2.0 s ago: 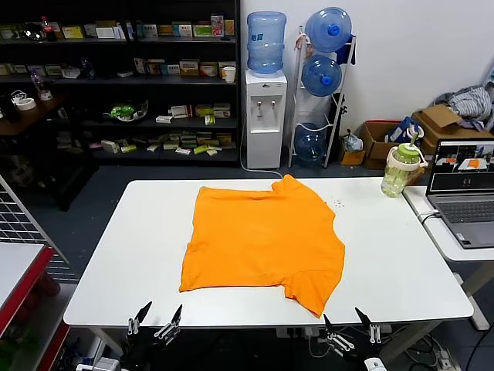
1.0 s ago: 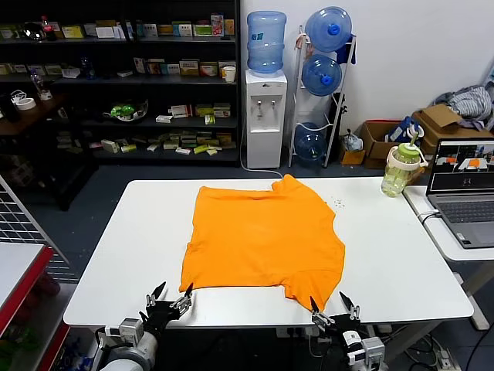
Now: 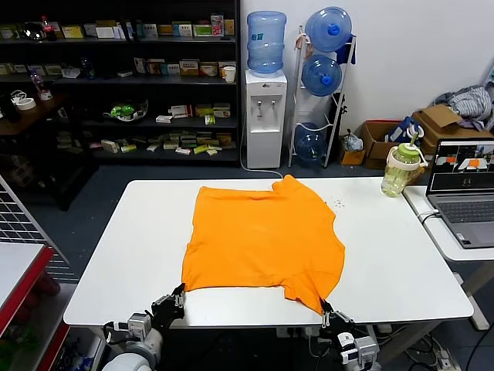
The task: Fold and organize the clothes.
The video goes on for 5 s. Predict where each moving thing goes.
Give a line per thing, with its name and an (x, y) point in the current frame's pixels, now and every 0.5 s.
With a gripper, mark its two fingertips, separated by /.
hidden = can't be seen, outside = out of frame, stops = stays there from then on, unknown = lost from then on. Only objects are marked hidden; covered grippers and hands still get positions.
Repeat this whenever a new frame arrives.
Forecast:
orange T-shirt: (264, 240) (264, 242) (266, 253) (268, 254) (265, 240) (266, 240) (266, 240) (266, 240) (266, 240) (266, 240) (266, 250)
left gripper: (183, 284)/(184, 284) (180, 284)/(182, 284) (174, 293)/(175, 294) (176, 282)/(178, 283) (184, 244)/(186, 245) (176, 239)/(188, 240) (172, 263)/(199, 265) (174, 268)/(199, 270) (181, 271)/(194, 272) (184, 272)/(185, 273) (174, 276)/(175, 277)
right gripper: (320, 298)/(323, 298) (322, 297)/(324, 297) (333, 309)/(335, 309) (337, 294)/(339, 294) (330, 247)/(332, 247) (322, 243)/(337, 240) (330, 273)/(357, 268) (331, 276)/(354, 272) (337, 277)/(350, 276) (347, 275)/(350, 275) (358, 287)/(360, 287)

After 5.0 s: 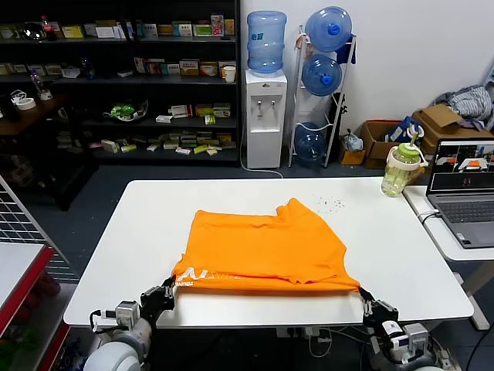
orange T-shirt: (266, 250) (268, 258) (269, 265) (270, 271) (270, 271) (270, 271) (270, 270) (270, 271) (269, 277) (269, 283) (269, 287)
left gripper: (174, 276)/(175, 277) (175, 261)/(184, 262) (175, 247)/(193, 246) (177, 234)/(201, 234) (181, 231)/(201, 231) (185, 227)/(201, 228) (190, 225)/(199, 226) (194, 228)/(196, 229) (194, 239)/(196, 240) (194, 249)/(195, 251) (187, 260)/(197, 262)
right gripper: (358, 287)/(360, 287) (347, 264)/(358, 264) (336, 242)/(355, 241) (325, 224)/(350, 222) (315, 222)/(335, 220) (305, 219)/(319, 217) (301, 217)/(309, 215) (306, 217)/(308, 217) (317, 230)/(319, 229) (327, 243)/(329, 242) (329, 252)/(339, 250)

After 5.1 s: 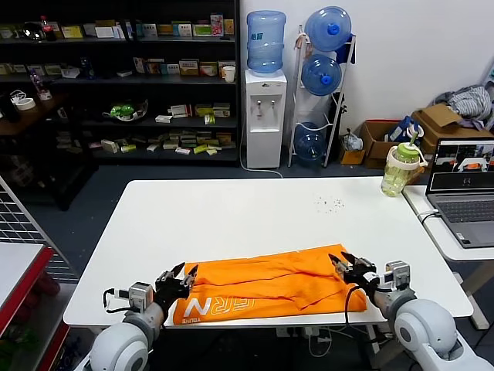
orange T-shirt: (269, 287) (269, 287) (269, 287) (266, 287) (251, 285) (211, 281) (209, 281) (207, 280) (208, 280) stops
left gripper: (184, 262)/(198, 264) (174, 274)/(201, 278) (181, 281)/(200, 284) (184, 284)/(193, 282) (174, 279)/(176, 280) (140, 266)/(142, 267) (160, 265)/(162, 266) (181, 264)/(183, 266) (205, 263)/(206, 265) (222, 261)/(226, 262) (207, 261)/(222, 260)
right gripper: (329, 254)/(341, 251) (330, 260)/(357, 255) (332, 260)/(360, 257) (331, 262)/(359, 258) (326, 262)/(354, 258) (320, 261)/(347, 257) (320, 264)/(347, 260) (320, 268)/(347, 264) stops

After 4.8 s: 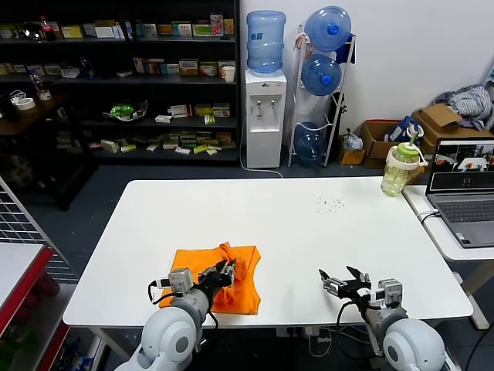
orange T-shirt: (211, 280) (211, 280) (211, 280) (211, 280) (211, 280) (210, 279) (195, 274) (151, 264) (145, 259) (173, 259) (209, 256)
left gripper: (226, 260)/(235, 260) (179, 263)/(202, 261) (148, 265)/(173, 266) (157, 271)/(182, 271) (170, 271)/(187, 272) (176, 269)/(182, 269) (164, 260)/(166, 261) (121, 247)/(122, 248) (130, 242)/(132, 243) (184, 241)/(185, 243) (236, 240)/(238, 241)
right gripper: (319, 269)/(347, 266) (315, 268)/(342, 265) (316, 268)/(343, 265) (316, 269)/(343, 266) (316, 271)/(344, 267) (316, 271)/(343, 267) (314, 269)/(342, 265) (314, 265)/(342, 261) (320, 268)/(348, 264) (328, 274)/(358, 272) (336, 280)/(366, 278)

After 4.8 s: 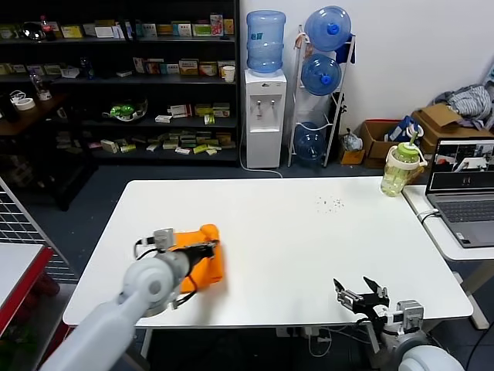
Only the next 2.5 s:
orange T-shirt: (189, 258) (238, 254) (265, 253) (278, 256) stops
left gripper: (216, 241)/(218, 243) (267, 238)/(268, 239) (271, 234)/(279, 234) (245, 230)/(264, 227) (184, 247)/(211, 248) (163, 259)/(192, 263)
right gripper: (333, 278)/(364, 277) (340, 282)/(370, 281) (347, 274)/(378, 272) (357, 258)/(387, 254) (365, 251)/(397, 246) (373, 258)/(408, 254)

